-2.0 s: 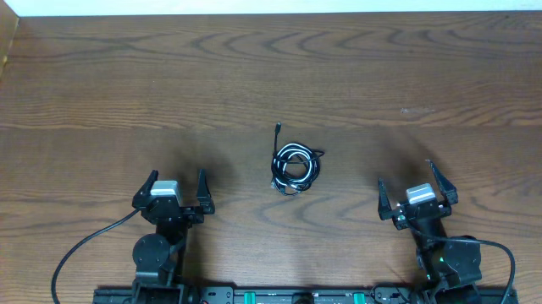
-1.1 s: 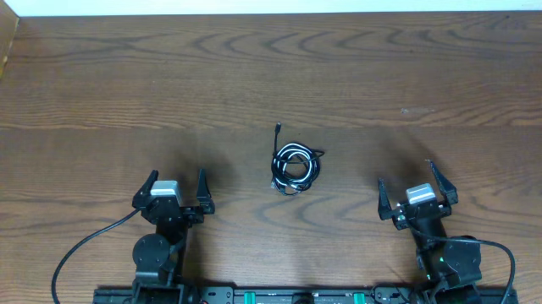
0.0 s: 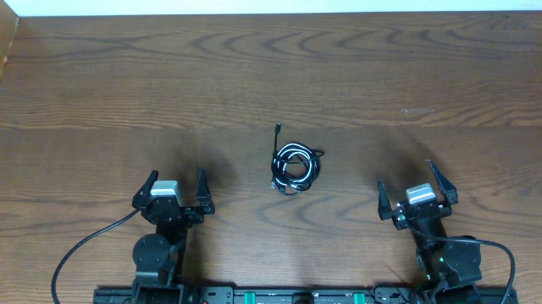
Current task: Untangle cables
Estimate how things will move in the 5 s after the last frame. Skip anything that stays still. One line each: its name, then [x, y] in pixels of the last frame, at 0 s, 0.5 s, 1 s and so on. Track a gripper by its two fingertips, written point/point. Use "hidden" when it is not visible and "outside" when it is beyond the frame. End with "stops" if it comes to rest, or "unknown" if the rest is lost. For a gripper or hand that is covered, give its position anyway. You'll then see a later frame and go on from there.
robot's left gripper: [158, 171]/[202, 171] [158, 171]/[202, 171] [158, 171]/[202, 171] [158, 171]/[202, 171] [158, 171]/[202, 171] [158, 171]/[202, 171] [161, 170]/[205, 170] [139, 178]/[191, 179] [174, 179]/[220, 172] [221, 173]/[223, 173] [237, 203]/[238, 202]

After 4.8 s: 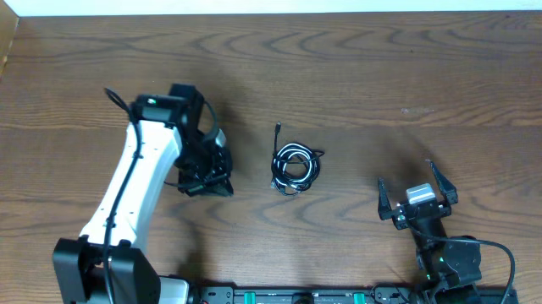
black cable: [296, 166] [296, 166] [296, 166] [296, 166] [296, 166] [296, 168] [306, 168] [312, 168] stops
white cable: [294, 166] [294, 166] [294, 166] [294, 166] [294, 166] [295, 168] [305, 167] [311, 167] stops
robot's left gripper: [230, 193]/[231, 192] [231, 208]/[255, 200] [245, 188]/[267, 178] [260, 181]/[276, 173] [266, 178]/[282, 170] [267, 183]/[279, 177] [281, 170]/[283, 170] [293, 175]/[298, 176] [287, 176]/[293, 176] [262, 165]/[268, 163] [250, 163]/[261, 161]
robot's right gripper: [380, 180]/[427, 164] [380, 180]/[427, 164] [380, 180]/[427, 164] [380, 180]/[427, 164] [380, 180]/[427, 164] [380, 180]/[427, 164] [380, 180]/[427, 164] [380, 180]/[427, 164] [374, 183]/[419, 164] [370, 184]/[412, 164] [345, 152]/[379, 146]

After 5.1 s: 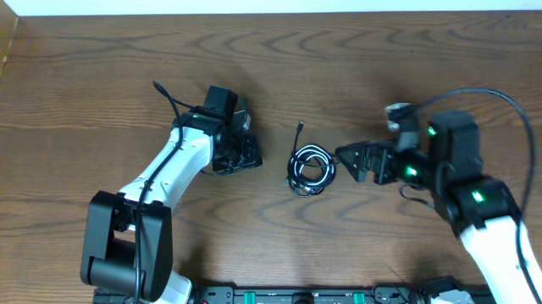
black cable: [313, 168] [313, 168] [313, 168] [310, 172] [311, 174] [315, 174] [317, 168] [318, 169] [318, 171] [322, 175] [316, 174]
white cable: [312, 167] [312, 168] [312, 169] [310, 172] [310, 174] [314, 174] [317, 169] [317, 170] [318, 173] [321, 176] [315, 175]
robot's right gripper: [338, 151]/[366, 149] [321, 157]/[324, 158] [302, 153]/[312, 160] [300, 156]/[311, 168] [303, 163]/[309, 170] [312, 164]/[316, 166] [302, 154]/[316, 164] [300, 156]/[311, 169] [305, 165]/[309, 171] [319, 165]/[323, 169] [303, 155]/[311, 165]

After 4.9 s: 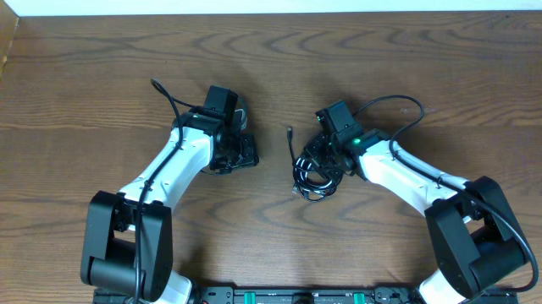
black cable: [316, 174] [316, 175] [317, 176] [319, 175] [319, 175] [319, 175] [316, 171] [305, 167] [295, 164] [291, 163] [287, 160]
white cable: [315, 175] [315, 176] [316, 177] [318, 175] [318, 174] [318, 174] [316, 169] [305, 165] [295, 162] [291, 160] [288, 156]
robot's left gripper: [243, 162]/[257, 159] [243, 162]/[257, 159] [243, 162]/[257, 159] [243, 161]/[257, 159] [243, 161]/[257, 159] [243, 161]/[257, 159] [243, 161]/[257, 159] [243, 161]/[257, 159] [249, 162]/[270, 159] [262, 163]/[284, 162] [267, 162]/[281, 162]
robot's right gripper: [304, 155]/[312, 165] [301, 164]/[313, 176] [309, 171]/[314, 177] [313, 167]/[319, 174] [311, 168]/[318, 175] [310, 170]/[315, 175] [313, 171]/[313, 171] [306, 163]/[306, 163] [295, 167]/[295, 167] [293, 163]/[293, 163] [287, 160]/[287, 160]

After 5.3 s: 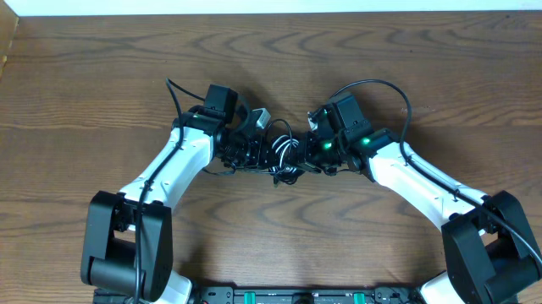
robot's right gripper: [286, 161]/[286, 161] [283, 159]/[289, 163] [287, 168]/[295, 172] [284, 161]/[292, 165] [285, 164]/[287, 166] [287, 161]/[287, 161] [290, 147]/[290, 147] [290, 161]/[305, 167] [280, 160]/[280, 160] [281, 158]/[281, 158] [276, 160]/[281, 161]

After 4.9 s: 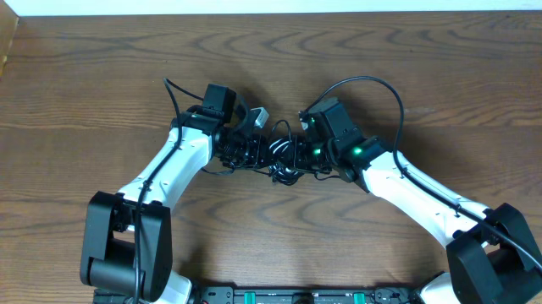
black cable: [285, 159] [285, 161] [285, 161] [285, 161] [285, 161] [284, 160] [283, 159] [279, 157] [271, 156] [267, 157] [262, 161]
white cable: [283, 156] [283, 157] [283, 156] [283, 156] [283, 156] [283, 156] [281, 157] [278, 156] [274, 154] [269, 156] [264, 160]
robot's left gripper: [272, 161]/[274, 161] [272, 161]/[274, 161] [272, 161]/[274, 161] [272, 161]/[274, 161] [272, 161]/[274, 161] [272, 161]/[274, 160] [272, 162]/[273, 162] [264, 162]/[265, 161] [259, 160]/[260, 160] [250, 162]/[251, 161] [229, 162]/[231, 161]
robot's right gripper: [279, 159]/[282, 159] [275, 170]/[284, 172] [272, 172]/[285, 176] [273, 174]/[282, 177] [277, 169]/[285, 172] [277, 171]/[282, 174] [282, 171]/[282, 171] [281, 169]/[281, 169] [281, 157]/[281, 157] [285, 154]/[285, 154] [319, 149]/[319, 149]

